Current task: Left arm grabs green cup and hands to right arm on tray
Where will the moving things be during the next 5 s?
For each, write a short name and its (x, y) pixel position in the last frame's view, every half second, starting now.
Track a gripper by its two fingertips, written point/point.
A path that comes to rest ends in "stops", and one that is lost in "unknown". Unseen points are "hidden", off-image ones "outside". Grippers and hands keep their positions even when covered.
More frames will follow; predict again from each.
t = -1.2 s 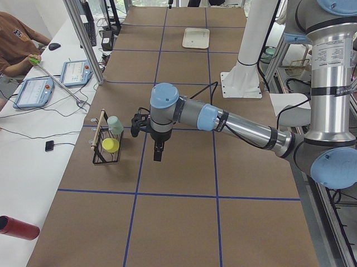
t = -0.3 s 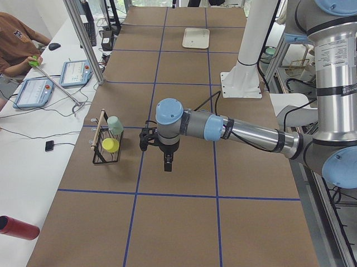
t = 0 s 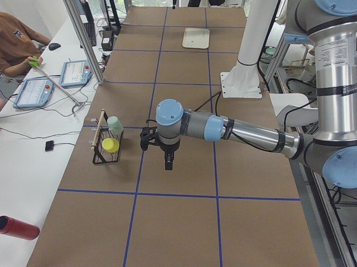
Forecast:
robot's left gripper: (169, 167)/(170, 148) (167, 164)/(169, 146) (161, 153)/(164, 135) (138, 129)/(142, 114) (123, 118)/(128, 107) (118, 120)/(123, 109) (115, 126)/(120, 115) (113, 127)/(117, 116) stops

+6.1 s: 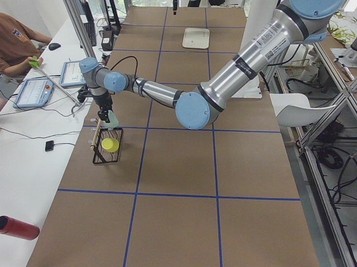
pale green cup: (110, 120) (123, 99) (137, 79) (147, 64) hidden (171, 38) (177, 34) (183, 30) (188, 28) (191, 27) (192, 25)
robot's left gripper: (109, 123)/(112, 115) (108, 106)/(111, 97) (128, 82)/(129, 73) (153, 64)/(152, 54) (165, 59)/(163, 48) (174, 47)/(171, 36) (181, 40)/(177, 30) (188, 37)/(184, 27) (192, 36)/(188, 26) (195, 35)/(191, 26) (196, 33)/(192, 24)
robot's right gripper: (175, 16)/(174, 12) (174, 17)/(173, 13) (172, 18)/(171, 14) (167, 21)/(168, 19) (168, 22)/(169, 23) (173, 25)/(172, 28) (179, 27)/(179, 33) (185, 24)/(185, 34) (191, 25)/(191, 36) (189, 22)/(190, 34) (187, 22)/(189, 35)

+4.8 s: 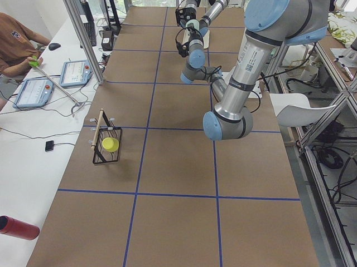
pale green cup: (192, 26) (192, 24) (192, 22) (192, 23) (193, 22) (194, 21) (194, 20) (190, 21) (181, 24) (173, 27) (168, 28)
robot's left gripper: (196, 34)/(192, 25) (197, 32)/(192, 23) (196, 30)/(192, 21) (195, 30)/(191, 21) (197, 32)/(193, 23) (200, 32)/(195, 23) (198, 32)/(192, 19) (190, 36)/(184, 23) (175, 57)/(171, 42) (159, 80)/(157, 65) (152, 102)/(151, 87)
robot's right gripper: (188, 22)/(189, 34) (188, 23)/(189, 35) (191, 23)/(192, 35) (192, 23)/(193, 35) (193, 27)/(194, 32) (194, 27)/(194, 31) (195, 27)/(195, 28) (191, 26)/(191, 26) (179, 27)/(179, 27) (170, 30)/(170, 30) (166, 29)/(166, 29)

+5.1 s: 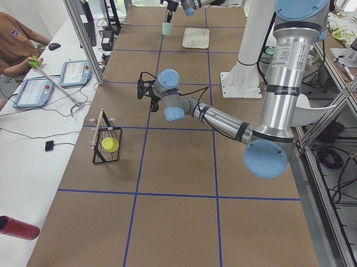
pale green cup: (167, 28) (176, 28) (183, 27) (186, 26) (189, 28) (192, 30) (195, 31) stops
robot's left gripper: (151, 107)/(151, 91) (148, 128)/(150, 113) (147, 139)/(152, 124) (155, 148)/(159, 133) (165, 147)/(169, 131) (168, 145)/(172, 130) (168, 145)/(172, 130) (167, 145)/(171, 130) (167, 145)/(171, 129) (167, 143)/(171, 128) (170, 154)/(176, 138)
robot's right gripper: (166, 28)/(166, 29) (175, 28)/(175, 28) (183, 28)/(183, 28) (186, 23)/(186, 23) (188, 23)/(188, 23) (192, 28)/(192, 28) (194, 30)/(194, 30) (194, 31)/(194, 31) (195, 31)/(194, 31) (193, 29)/(192, 25) (189, 21)/(188, 17)

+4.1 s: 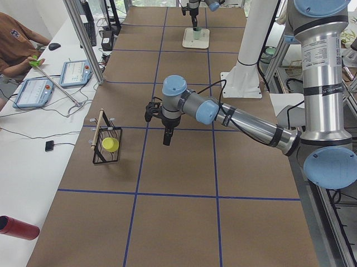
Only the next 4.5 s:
robot's left gripper: (167, 145)/(171, 129) (167, 144)/(172, 129) (172, 161)/(178, 145) (180, 180)/(184, 160) (180, 180)/(184, 160) (178, 179)/(181, 159) (177, 179)/(180, 159) (174, 177)/(177, 158) (172, 175)/(176, 156) (172, 174)/(175, 156)
robot's right gripper: (195, 32)/(194, 30) (192, 27)/(190, 22) (189, 19)/(188, 15) (189, 15)/(189, 11) (189, 14)/(189, 11) (189, 14)/(189, 10) (187, 10)/(187, 6) stops

